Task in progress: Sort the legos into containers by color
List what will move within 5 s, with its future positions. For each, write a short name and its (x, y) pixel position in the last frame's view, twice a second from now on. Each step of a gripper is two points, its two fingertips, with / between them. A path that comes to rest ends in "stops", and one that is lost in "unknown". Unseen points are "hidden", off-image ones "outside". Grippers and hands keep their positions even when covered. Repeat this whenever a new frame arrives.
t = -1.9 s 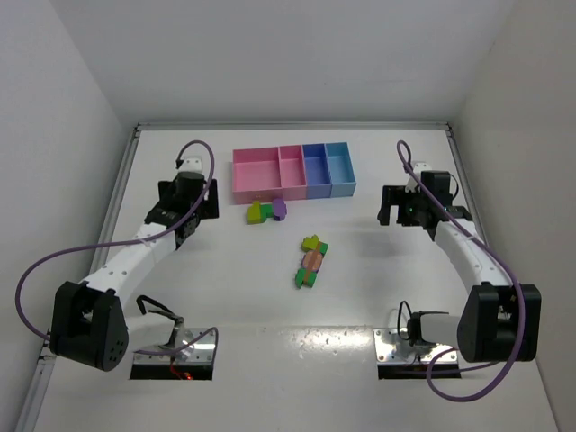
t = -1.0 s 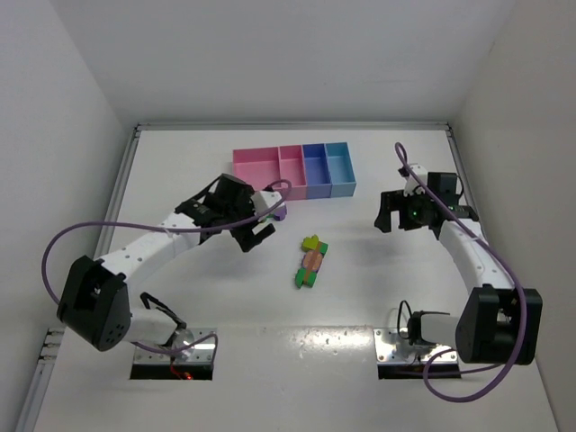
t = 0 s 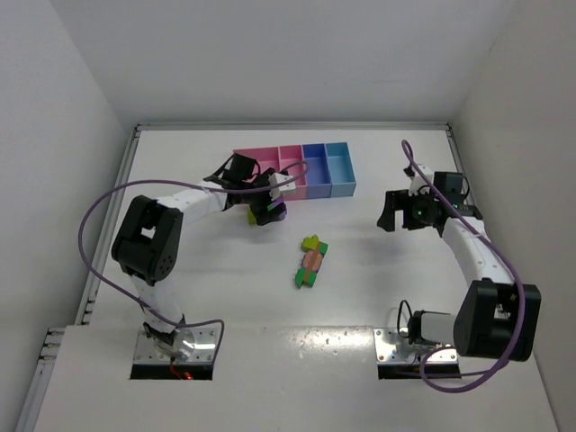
purple rounded lego: (279, 209) (279, 209) (285, 213) (295, 220) (308, 217) (313, 216) (314, 214) (316, 208) (318, 192) (320, 180) (321, 184)
long lime lego: (256, 213) (256, 213) (261, 218) (270, 227) (282, 227) (288, 227) (289, 225) hidden hidden hidden hidden
small lime lego: (251, 216) (251, 216) (256, 221) (264, 230) (276, 231) (282, 231) (283, 230) hidden hidden hidden hidden
robot's left gripper: (273, 196)/(279, 219) (269, 201)/(274, 223) (268, 207)/(270, 218) (277, 220)/(281, 232) (294, 213)/(301, 226) (300, 212)/(307, 225) (300, 209)/(308, 222) (302, 202)/(309, 216) (301, 199)/(309, 212) (290, 207)/(299, 220) (274, 189)/(285, 199)
robot's right gripper: (379, 222)/(406, 219) (381, 221)/(408, 218) (381, 221)/(408, 219) (364, 221)/(382, 222) (333, 204)/(342, 209) (320, 206)/(327, 212) (314, 204)/(320, 209) (314, 204)/(319, 209) (313, 201)/(313, 203) (329, 162)/(331, 165) (322, 164)/(325, 165)

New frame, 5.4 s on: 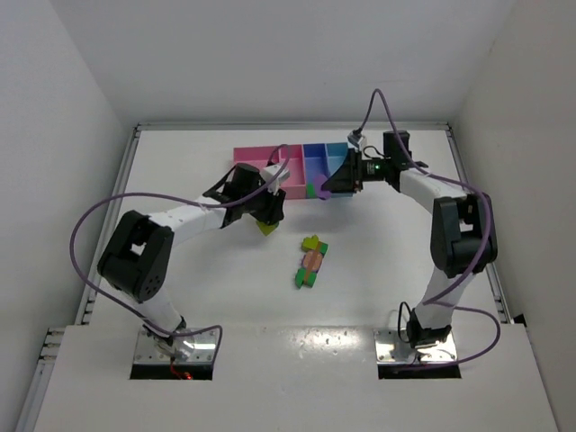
purple rounded lego: (321, 186) (320, 187) (318, 188) (313, 189) (321, 173) (321, 164) (318, 169) stops
small green lego: (311, 191) (309, 191) (307, 193) (303, 195) (291, 201) (266, 186) (253, 174) (250, 171) hidden hidden hidden
robot's left gripper: (273, 209)/(283, 217) (281, 206)/(296, 215) (299, 191)/(303, 196) (302, 190)/(303, 192) (295, 195)/(297, 197) (255, 175)/(263, 177) (240, 159)/(249, 161) (238, 166)/(260, 171) (259, 196)/(269, 213) (271, 217)/(280, 244) (271, 216)/(276, 242)
robot's right gripper: (323, 187)/(324, 189) (325, 185)/(325, 187) (320, 190)/(319, 192) (313, 192)/(313, 193) (320, 176)/(320, 178) (318, 160)/(324, 159) (318, 174)/(335, 171) (310, 171)/(332, 165) (332, 199)/(352, 192) stops

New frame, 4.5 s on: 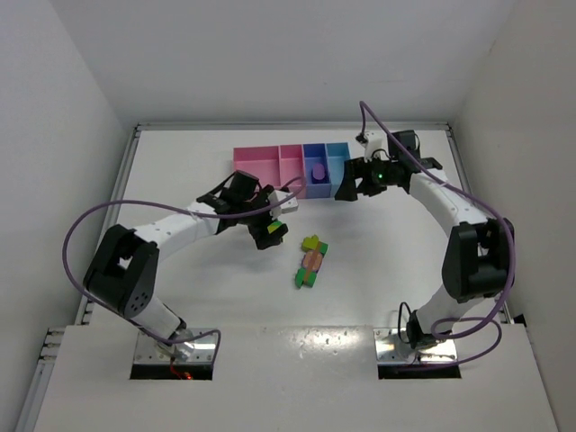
long lime lego: (275, 234) (275, 234) (276, 233) (281, 223) (295, 205) (298, 196) (300, 192) (307, 199) (312, 208) (307, 209) (305, 207)
small lime lego: hidden hidden hidden hidden hidden hidden (304, 201) (310, 205) (315, 214) (310, 215) (307, 213)
green rounded lego: (275, 224) (275, 224) (275, 224) (279, 214) (292, 197) (295, 189) (298, 186) (306, 191) (311, 200) (307, 201) (305, 198)
robot's left gripper: (271, 216)/(279, 243) (272, 215)/(277, 242) (272, 219)/(274, 239) (273, 209)/(279, 227) (287, 193)/(295, 212) (289, 187)/(299, 206) (289, 185)/(299, 204) (293, 185)/(307, 212) (291, 178)/(298, 192) (301, 187)/(302, 197) (305, 194)/(304, 199)
robot's right gripper: (336, 197)/(356, 191) (335, 198)/(354, 192) (334, 199)/(352, 194) (318, 196)/(328, 203) (300, 199)/(306, 205) (298, 202)/(302, 206) (299, 200)/(300, 203) (309, 204)/(311, 204) (323, 219)/(325, 214) (318, 217)/(318, 212) (314, 214)/(314, 208)

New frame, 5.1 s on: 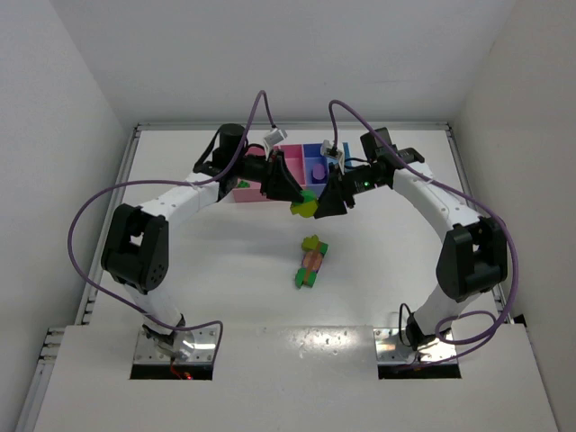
long lime lego: (304, 207) (277, 165) (268, 174) (259, 170) (261, 175) (274, 172) (286, 176) (286, 180) (294, 188) (314, 175) (332, 154)
small lime lego: (307, 212) (310, 214) (314, 199) (322, 161) hidden (339, 181) (339, 181) (339, 181) hidden hidden (339, 181)
green rounded lego: (305, 197) (275, 157) (266, 167) (256, 162) (257, 167) (271, 164) (284, 168) (284, 170) (266, 149) (264, 157) (254, 185)
robot's left gripper: (305, 194)/(304, 199) (274, 154)/(276, 157) (263, 164)/(268, 167) (253, 159)/(259, 164) (255, 164)/(261, 169) (269, 160)/(273, 163) (285, 167)/(287, 170) (285, 169)/(287, 172) (259, 139)/(263, 141) (254, 157)/(264, 160) (243, 163)/(270, 170)
robot's right gripper: (314, 215)/(314, 209) (315, 220)/(315, 214) (318, 203)/(321, 198) (323, 162)/(330, 161) (337, 160)/(351, 158) (310, 172)/(322, 170) (292, 175)/(292, 169) (290, 177)/(289, 175) (298, 189)/(298, 186) (321, 169)/(327, 167) (335, 155)/(342, 154)

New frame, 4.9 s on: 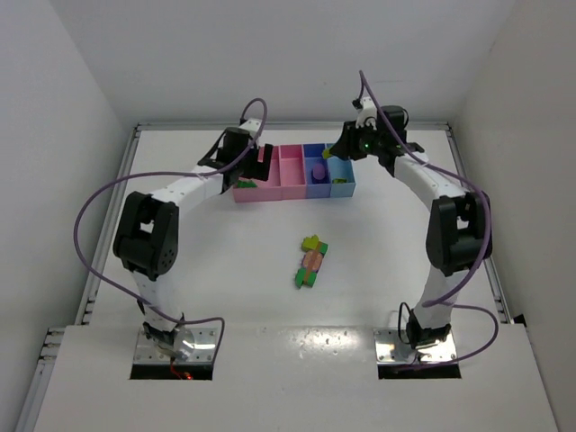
long lime lego: (330, 151) (339, 164) stops
green rounded lego: (250, 185) (267, 185) stops
brown, green and lime lego cluster: (311, 262) (311, 262) (311, 262) (311, 262) (311, 262) (311, 262) (306, 260) (302, 240) (304, 229) hidden hidden
robot's left gripper: (240, 164)/(266, 170) (255, 161)/(281, 171) (288, 207)/(299, 227) (300, 238)/(317, 257) (299, 253)/(323, 271) (302, 255)/(326, 271) (306, 254)/(320, 266) (295, 234)/(309, 250) (300, 225)/(314, 241) (306, 220)/(320, 236) (306, 221)/(320, 237)
robot's right gripper: (332, 150)/(339, 148) (338, 163)/(351, 159) (339, 167)/(359, 162) (365, 194)/(387, 191) (373, 201)/(396, 199) (376, 202)/(399, 200) (368, 209)/(389, 208) (339, 217)/(342, 217) (328, 229)/(326, 226) (328, 228)/(327, 225) (326, 220)/(326, 219)

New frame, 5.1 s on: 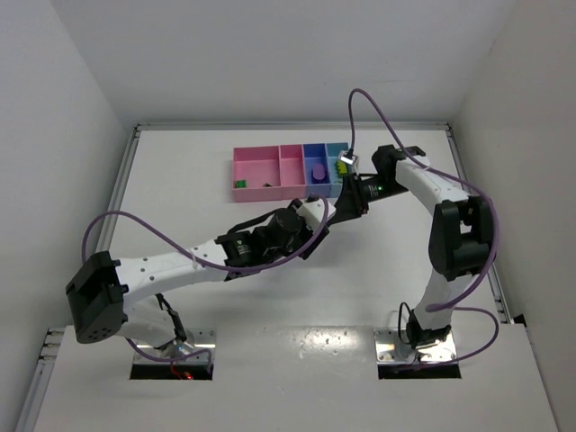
brown, green and lime lego cluster: hidden hidden (211, 176) (212, 177) (228, 176) (238, 169) (238, 169) (237, 169) (235, 172) (221, 180) (221, 180)
small green lego: hidden (318, 201) (271, 148) (258, 180) (254, 183) stops
small green lego: hidden hidden (218, 192) (222, 187) (242, 185) (249, 177) (249, 177) (249, 177) (248, 177) (269, 147) (265, 178)
robot's left gripper: (303, 219)/(318, 234) (250, 187)/(270, 194) (196, 171)/(217, 171) (200, 168)/(220, 167) (222, 168)/(241, 165) (229, 161)/(246, 157) (228, 161)/(246, 156) (228, 160)/(246, 156) (223, 163)/(241, 159) (211, 170)/(229, 166) (210, 170)/(228, 165)
robot's right gripper: (327, 222)/(326, 221) (321, 199)/(321, 197) (270, 147)/(275, 146) (247, 162)/(259, 157) (282, 172)/(288, 168) (259, 178)/(267, 175) (249, 176)/(258, 174) (244, 179)/(249, 178) (250, 181)/(252, 180) (267, 152)/(270, 151) (262, 181)/(273, 176)

